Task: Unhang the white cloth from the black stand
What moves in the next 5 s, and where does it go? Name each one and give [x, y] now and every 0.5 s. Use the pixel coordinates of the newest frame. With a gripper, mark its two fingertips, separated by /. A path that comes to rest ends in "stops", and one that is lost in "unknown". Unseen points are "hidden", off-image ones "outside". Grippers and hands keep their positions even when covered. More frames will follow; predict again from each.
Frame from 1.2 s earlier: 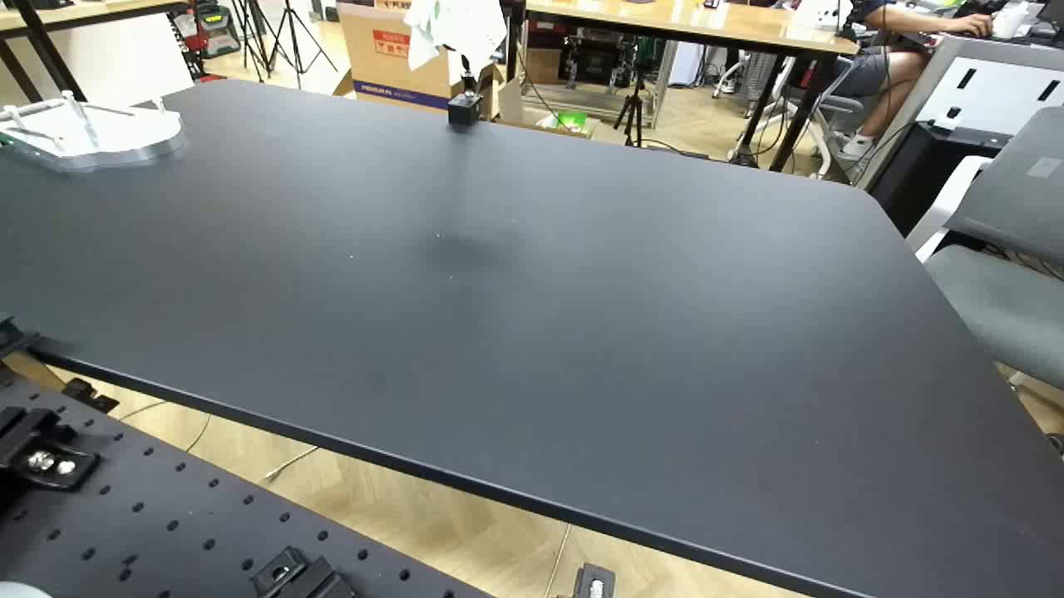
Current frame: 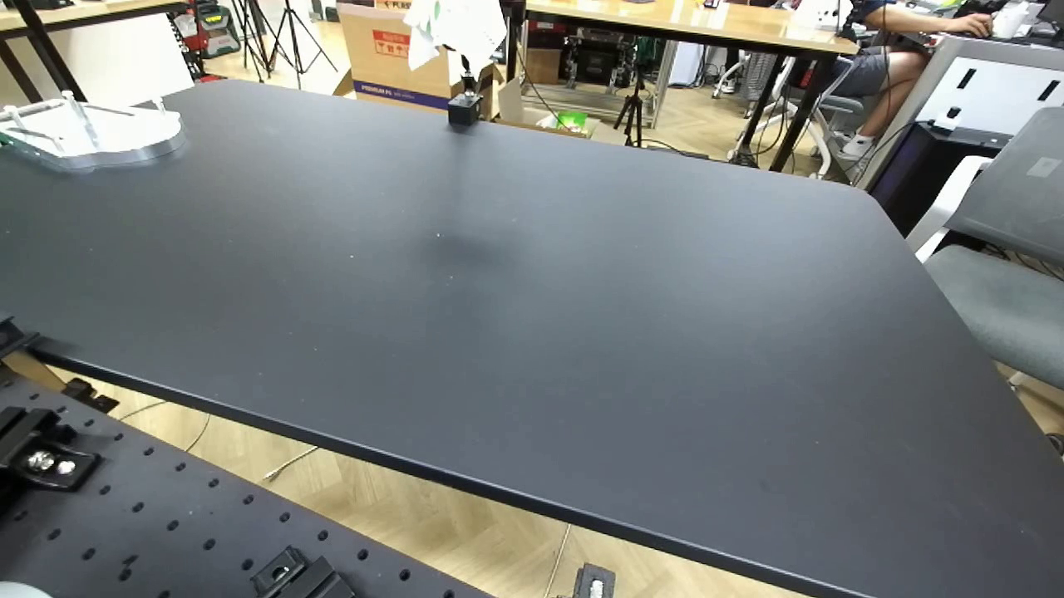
white cloth with green print: [455, 25] [455, 25] [455, 25] [455, 25] [455, 25] [455, 25] [457, 22] [451, 17] [414, 24] [365, 64] [370, 136]

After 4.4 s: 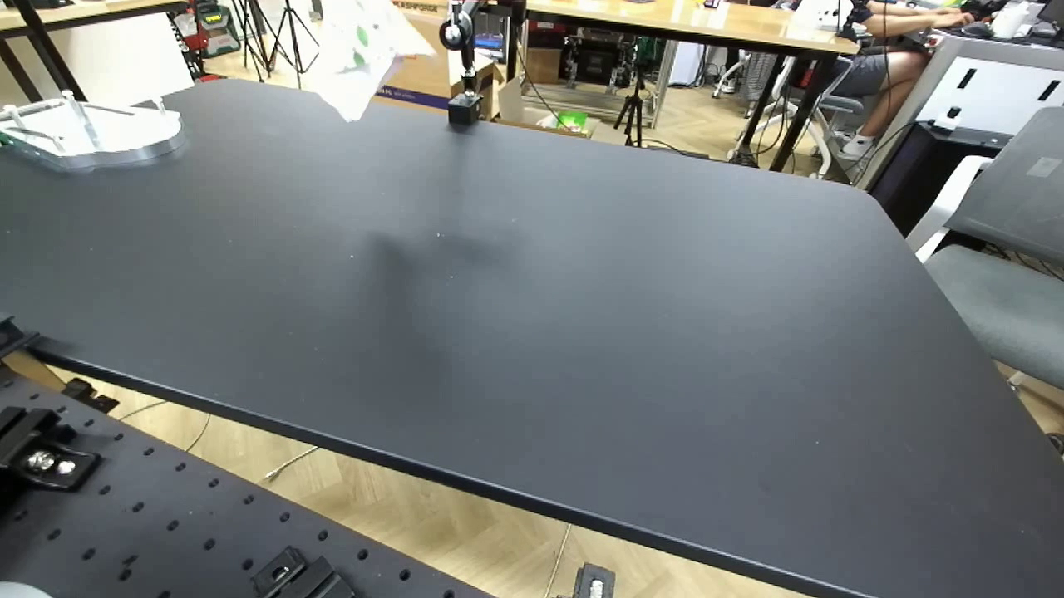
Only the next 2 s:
white cloth with green print: [364, 50] [369, 122] [372, 176] stops
black two-finger gripper: outside outside [351, 124]/[376, 123] [321, 126]/[380, 126] [263, 105]/[341, 108]

